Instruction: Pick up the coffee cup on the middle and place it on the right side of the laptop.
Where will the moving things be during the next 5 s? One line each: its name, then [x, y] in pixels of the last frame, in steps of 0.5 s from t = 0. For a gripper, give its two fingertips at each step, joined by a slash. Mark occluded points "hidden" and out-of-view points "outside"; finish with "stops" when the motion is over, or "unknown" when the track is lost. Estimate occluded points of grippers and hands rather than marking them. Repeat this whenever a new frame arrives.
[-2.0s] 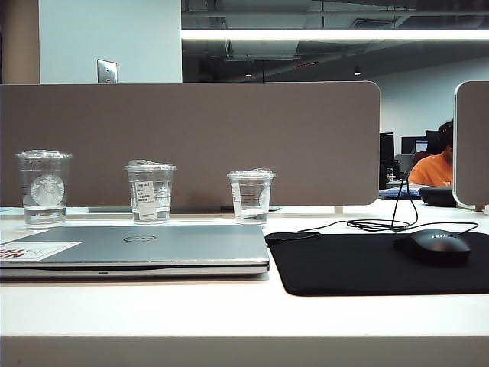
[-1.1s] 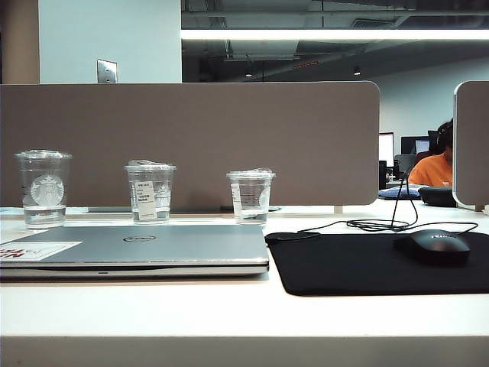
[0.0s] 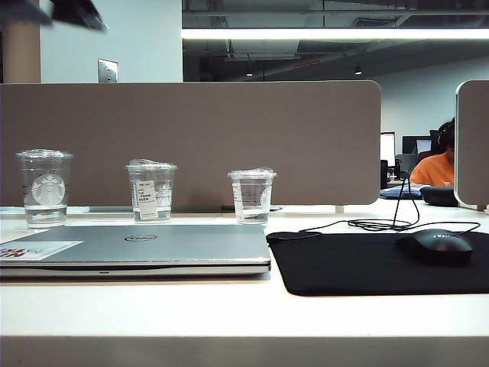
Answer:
clear lidded plastic cup with white label: [151, 191] [151, 191] [151, 191] [145, 190] [145, 191] [145, 191] [158, 150] [209, 86] [291, 74] [317, 164] [326, 193]
robot's left gripper: [56, 27]/[106, 32] [84, 141]/[133, 148] [120, 180]/[164, 181] [122, 195]/[164, 194] [126, 186]/[166, 184] [132, 186]/[161, 184] [141, 135]/[169, 131] [193, 62]/[212, 45] [281, 74]/[305, 51] [305, 178]/[337, 168] [311, 182]/[349, 179]
robot's right gripper: outside outside [353, 49]/[353, 49] [351, 64]/[351, 64] [353, 67]/[353, 67] [353, 67]/[353, 67] [366, 61]/[366, 61] [381, 25]/[381, 25] [388, 1]/[388, 1] outside outside

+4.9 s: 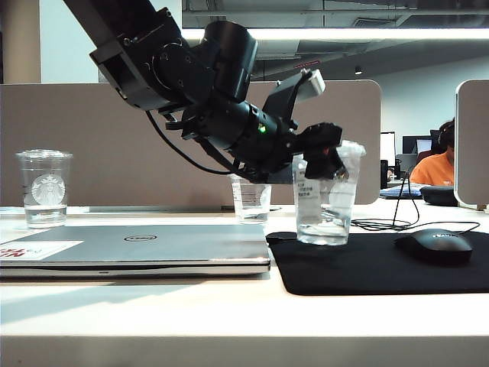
clear lidded plastic cup with white label: [326, 193] [322, 199] [321, 202] stops
robot's left gripper: [312, 178]/[350, 175] [304, 186]/[356, 180] [291, 206]/[345, 198] [247, 185]/[304, 168] [244, 74]/[246, 73] outside [36, 7]/[39, 4] [4, 57]/[7, 56] [20, 93]/[23, 92] outside outside

